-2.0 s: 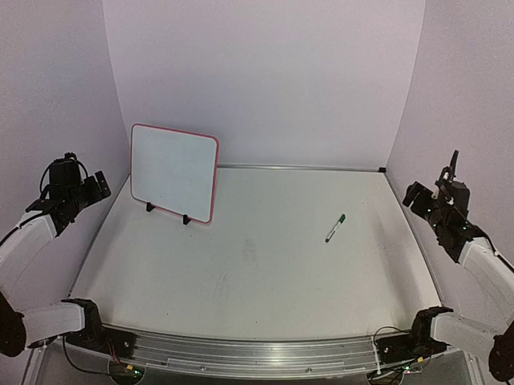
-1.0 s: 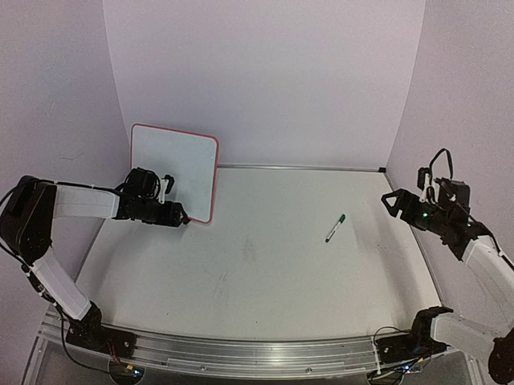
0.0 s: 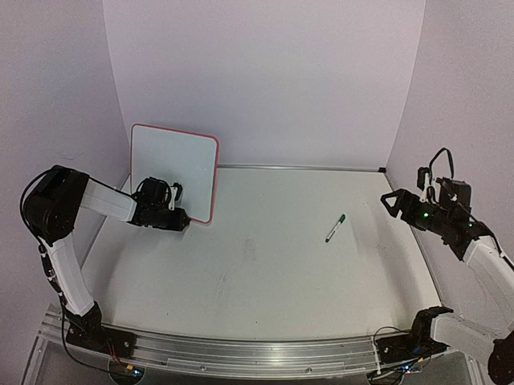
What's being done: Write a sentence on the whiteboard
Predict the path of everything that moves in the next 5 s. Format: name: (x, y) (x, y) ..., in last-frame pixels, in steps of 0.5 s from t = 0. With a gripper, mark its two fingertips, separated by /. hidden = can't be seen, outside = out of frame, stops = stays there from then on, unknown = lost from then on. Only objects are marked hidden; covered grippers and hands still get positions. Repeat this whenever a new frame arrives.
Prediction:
red-framed whiteboard: (173, 172) (173, 172) (174, 173) (176, 174) (204, 183) (231, 189) (240, 191) (243, 193) (248, 194) stops
left gripper: (190, 221)/(184, 217) (190, 220)/(185, 217) (190, 220)/(186, 218) (195, 222)/(191, 220) (231, 234)/(227, 232) (262, 241)/(258, 239) (270, 242)/(266, 241) (275, 241)/(271, 240) (279, 241)/(275, 240) (276, 251)/(264, 244) (240, 238)/(228, 229)
right gripper: (381, 199)/(385, 196) (381, 199)/(385, 196) (380, 197)/(385, 194) (380, 197)/(385, 194) (382, 198)/(387, 195) (382, 202)/(387, 199) (382, 206)/(387, 202) (381, 210)/(387, 206) (379, 213)/(385, 209) (360, 215)/(371, 211) (330, 221)/(347, 222)

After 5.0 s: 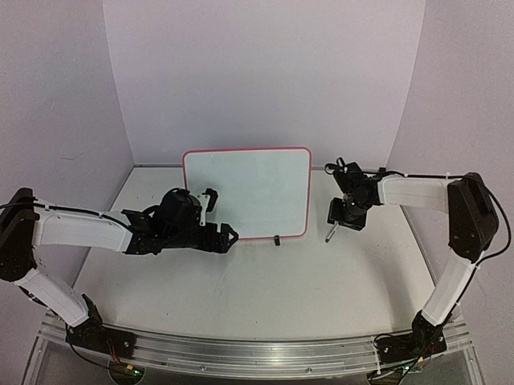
white marker pen: (335, 229) (335, 229) (335, 229) (347, 221) (348, 218) (316, 229) (283, 239) (250, 249) (252, 240) (253, 232) (258, 216)
green marker cap: hidden hidden hidden hidden hidden (307, 207) (271, 219) (235, 231) (235, 223) (235, 216) (236, 201)
left gripper: (239, 237)/(226, 229) (230, 241)/(218, 233) (228, 243)/(216, 236) (236, 233)/(229, 227) (246, 224)/(241, 219) (249, 224)/(244, 219) (244, 224)/(239, 220) (239, 225)/(234, 220) (241, 219)/(236, 214) (242, 213)/(239, 208) (243, 198)/(241, 194)
right gripper: (328, 221)/(345, 222) (328, 224)/(342, 226) (331, 225)/(340, 228) (343, 218)/(350, 219) (345, 216)/(351, 216) (313, 227)/(318, 226) (278, 238)/(283, 235) (245, 248)/(250, 244) (249, 240)/(253, 237) (253, 233)/(256, 229) (257, 217)/(259, 213)

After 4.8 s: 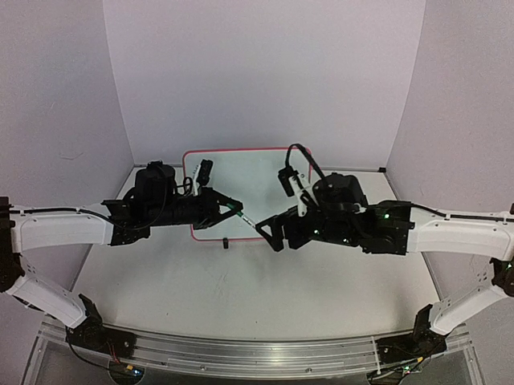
white marker pen: (255, 226) (264, 197) (263, 190) (264, 190) (265, 190) (265, 191) (266, 194) (267, 199) (279, 203) (291, 210) (284, 217)
green marker cap: (235, 211) (236, 183) (235, 176) (236, 177) (237, 177) (238, 178) (238, 180) (212, 164) (180, 185) (176, 250) (175, 273)
left gripper: (243, 209)/(240, 204) (244, 180)/(242, 176) (243, 174)/(242, 169) (244, 174)/(243, 169) (245, 175)/(244, 170) (246, 175)/(244, 170) (246, 177)/(245, 173) (219, 160)/(217, 155) (187, 182)/(185, 178) (183, 249)/(180, 245) (182, 271)/(179, 267)
right gripper: (255, 229)/(258, 225) (260, 197)/(262, 193) (258, 187)/(260, 182) (256, 188)/(259, 182) (255, 189)/(257, 184) (254, 189)/(257, 184) (255, 192)/(258, 187) (259, 198)/(261, 193) (272, 203)/(274, 198) (281, 210)/(284, 205) (274, 218)/(276, 213)

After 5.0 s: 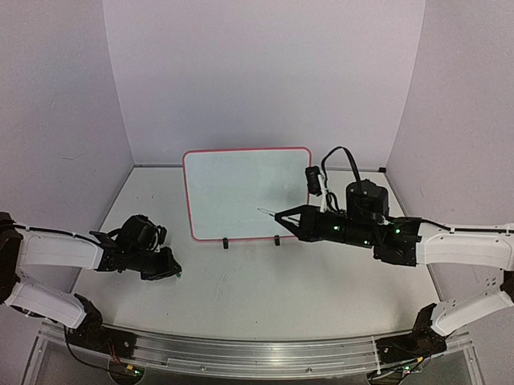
white marker pen: (284, 217) (286, 219) (287, 215) (282, 213) (273, 211) (264, 212) (259, 211) (252, 208) (247, 205) (243, 200) (228, 192)
left gripper: (181, 271)/(179, 267) (183, 259)/(176, 253) (183, 233)/(175, 227) (186, 186)/(182, 181) (189, 177)/(187, 173) (191, 178)/(188, 174) (192, 182)/(189, 178) (191, 182)/(188, 178) (190, 183)/(188, 179) (189, 186)/(187, 182) (189, 188)/(187, 184)
right gripper: (274, 218)/(276, 213) (276, 219)/(278, 214) (277, 216)/(280, 211) (273, 214)/(275, 210) (264, 214)/(265, 209) (255, 215)/(257, 210) (250, 214)/(252, 209) (243, 210)/(245, 205) (238, 206)/(239, 202) (234, 202)/(236, 198) (219, 194)/(221, 190)

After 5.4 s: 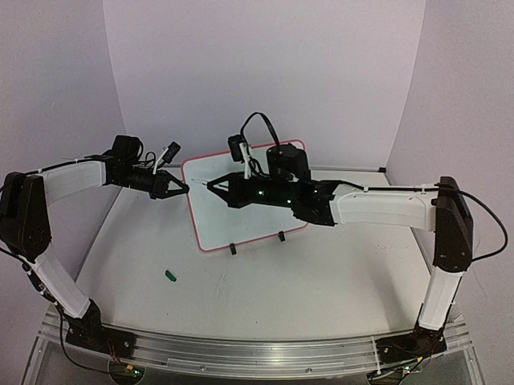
white marker pen: (214, 185) (212, 177) (210, 174) (209, 176) (212, 192) (216, 189) (216, 179) (213, 180) (212, 185) (214, 190) (216, 194)
right gripper: (206, 187)/(208, 183) (204, 178)/(206, 174) (202, 174)/(203, 170) (201, 177)/(202, 173) (205, 193)/(206, 189) (209, 190)/(210, 186) (208, 180)/(209, 176) (205, 181)/(207, 177) (205, 186)/(206, 182) (207, 191)/(208, 187) (208, 196)/(210, 192)

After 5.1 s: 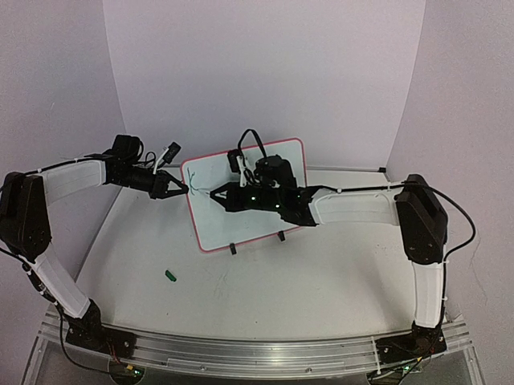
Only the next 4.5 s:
white marker pen: (216, 195) (227, 180) (225, 176) (222, 177) (220, 181) (221, 192) (223, 189) (221, 177) stops
right gripper: (209, 197)/(210, 192) (219, 181)/(221, 177) (217, 177)/(218, 173) (214, 178)/(215, 174) (212, 183)/(213, 179) (213, 194)/(214, 190) (215, 190)/(216, 186) (213, 179)/(214, 175) stops

